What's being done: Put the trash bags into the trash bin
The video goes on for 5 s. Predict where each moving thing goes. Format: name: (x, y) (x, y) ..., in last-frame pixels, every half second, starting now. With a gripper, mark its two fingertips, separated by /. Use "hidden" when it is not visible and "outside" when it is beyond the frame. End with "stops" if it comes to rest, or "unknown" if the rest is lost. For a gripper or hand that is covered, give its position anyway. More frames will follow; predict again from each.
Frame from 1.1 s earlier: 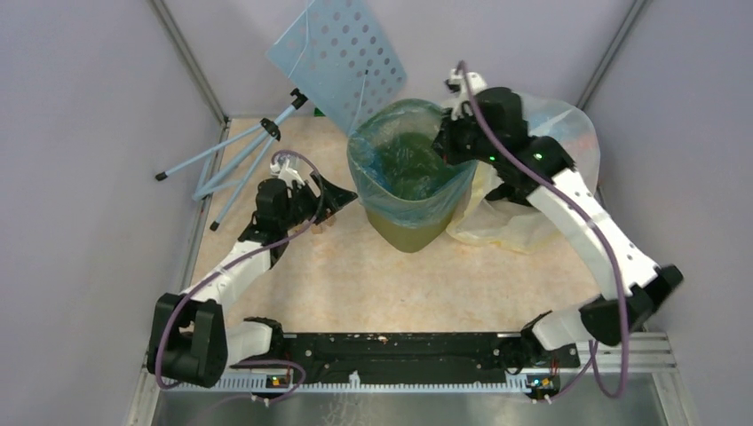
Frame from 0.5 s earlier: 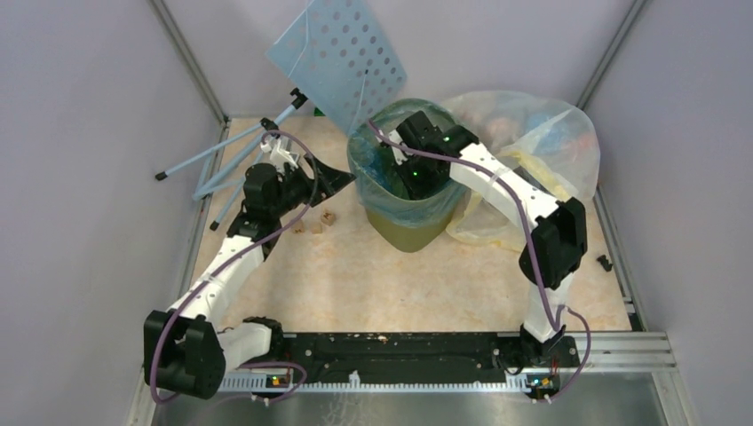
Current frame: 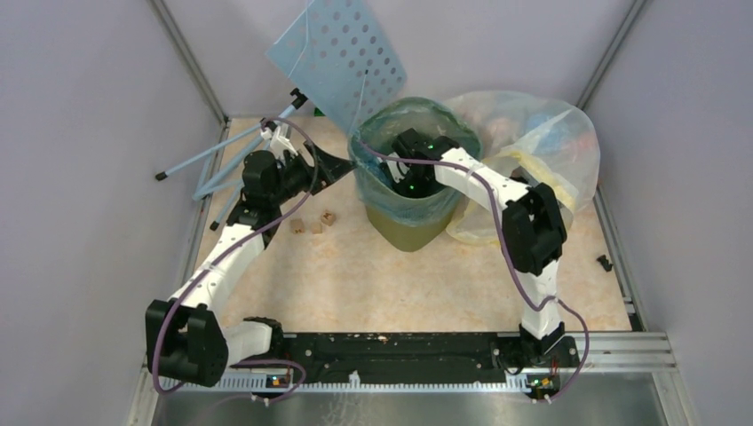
green trash bin with blue bag liner: (413, 169) (415, 167) (418, 165) (416, 162) (414, 161) (414, 161) (414, 161) (414, 161) (415, 148) stops
robot's left gripper: (341, 173)/(355, 163) (341, 167)/(355, 158) (341, 162)/(355, 154) (345, 156)/(357, 147) (345, 155)/(357, 145) (320, 153)/(335, 144) (322, 172)/(338, 174) (366, 220)/(386, 232) (380, 201)/(404, 209) (350, 195)/(377, 201) (326, 219)/(354, 223)
robot's right gripper: (414, 218)/(414, 218) (416, 226)/(417, 226) (417, 230)/(417, 230) (419, 229)/(419, 229) (416, 216)/(416, 216) (412, 160)/(418, 157) (447, 169)/(477, 153) (445, 228)/(469, 214) (425, 206)/(449, 196) (439, 209)/(464, 196) (468, 232)/(496, 225)

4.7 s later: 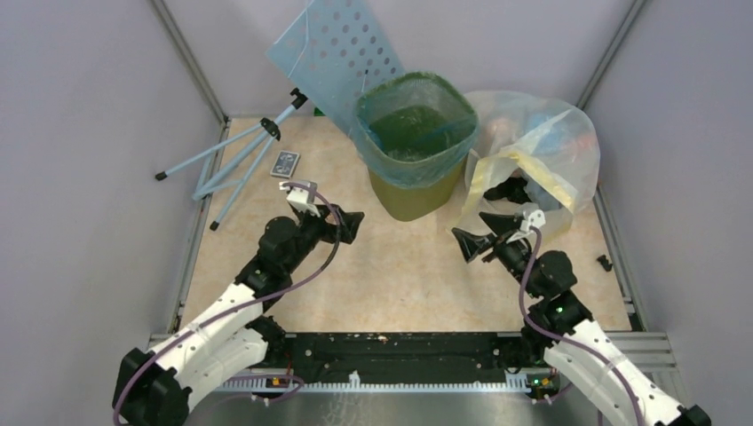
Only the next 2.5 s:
robot's left gripper: (334, 207)/(362, 213) (320, 223)/(350, 228) (295, 214)/(328, 215) (271, 218)/(303, 216) (284, 207)/(314, 213) (281, 202)/(311, 206)
robot's right gripper: (454, 226)/(479, 212) (480, 228)/(513, 228) (509, 216)/(544, 221) (506, 199)/(540, 202) stops

